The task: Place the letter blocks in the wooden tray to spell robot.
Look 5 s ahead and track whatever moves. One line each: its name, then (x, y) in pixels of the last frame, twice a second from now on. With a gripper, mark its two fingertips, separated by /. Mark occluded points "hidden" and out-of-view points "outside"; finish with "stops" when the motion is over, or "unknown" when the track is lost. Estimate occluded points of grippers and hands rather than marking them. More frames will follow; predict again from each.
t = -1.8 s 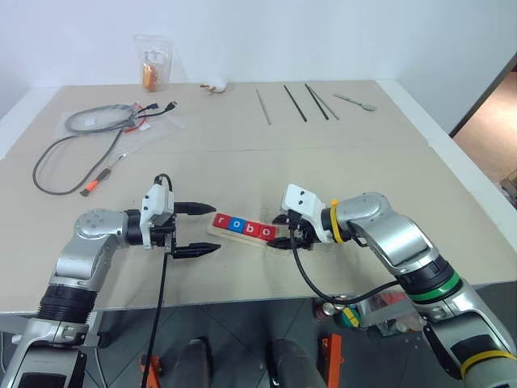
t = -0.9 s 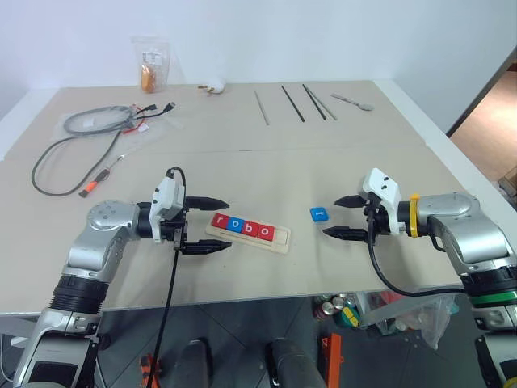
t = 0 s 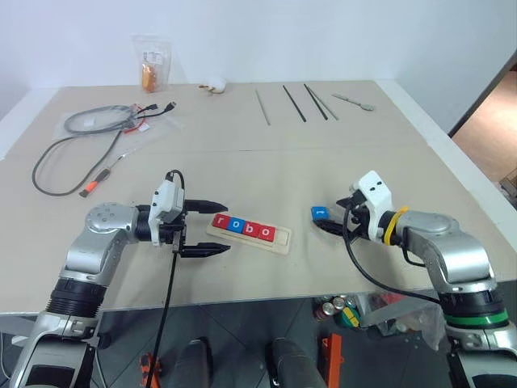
blue letter t block: (320, 213) (320, 213) (320, 213) (320, 213) (320, 213) (326, 210) (319, 221) (317, 234) (314, 247) stops
right gripper: (336, 202)/(313, 221) (333, 207)/(309, 223) (330, 205)/(306, 221) (328, 203)/(305, 220) (325, 209)/(310, 217) (332, 209)/(322, 216) (322, 215)/(316, 230) (320, 223)/(314, 245) (317, 230)/(311, 261) (318, 232)/(312, 264) (321, 234)/(311, 265)

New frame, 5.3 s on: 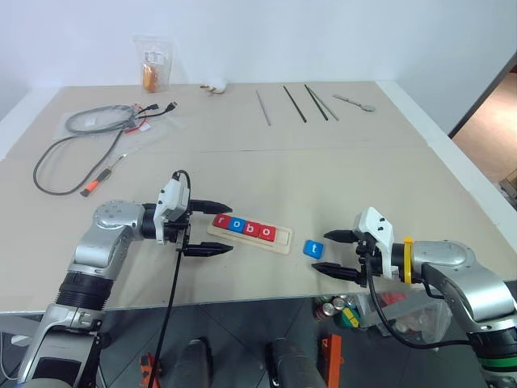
blue letter t block: (313, 250) (313, 249) (314, 239) (300, 226) (288, 231) (284, 231) (281, 233) (282, 234) (285, 230) stops
right gripper: (323, 235)/(311, 265) (319, 236)/(307, 264) (318, 232)/(310, 248) (304, 219)/(299, 235) (290, 223)/(287, 239) (286, 223)/(282, 239) (282, 225)/(279, 241) (284, 219)/(280, 241) (293, 201)/(288, 228) (296, 201)/(292, 218) (295, 206)/(293, 211)

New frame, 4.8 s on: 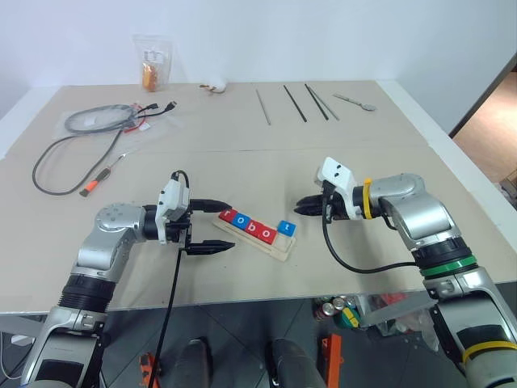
blue letter t block: (286, 229) (286, 229) (286, 229) (286, 229) (285, 231) (287, 230) (288, 229) (288, 229) (286, 231) (283, 240) (282, 241)
right gripper: (296, 204)/(293, 210) (295, 209)/(293, 213) (293, 214)/(292, 217) (289, 218)/(287, 221) (285, 221)/(284, 224) (286, 217)/(285, 220) (288, 217)/(286, 220) (292, 217)/(290, 220) (292, 221)/(290, 225) (287, 226)/(285, 230) (285, 228)/(284, 231)

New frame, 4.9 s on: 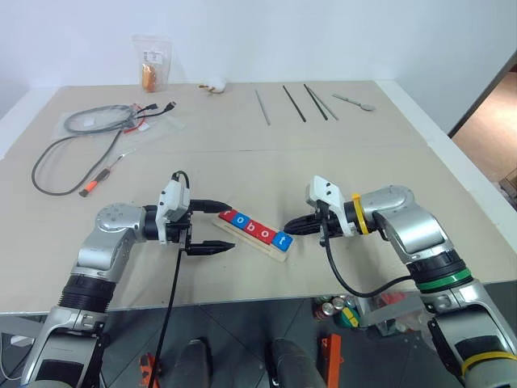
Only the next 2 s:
left gripper: (232, 208)/(235, 245) (232, 208)/(235, 245) (232, 208)/(235, 245) (232, 208)/(235, 244) (220, 206)/(225, 237)
right gripper: (285, 227)/(284, 230) (287, 230)/(285, 233) (288, 233)/(287, 236) (286, 235)/(285, 238) (300, 233)/(300, 237)

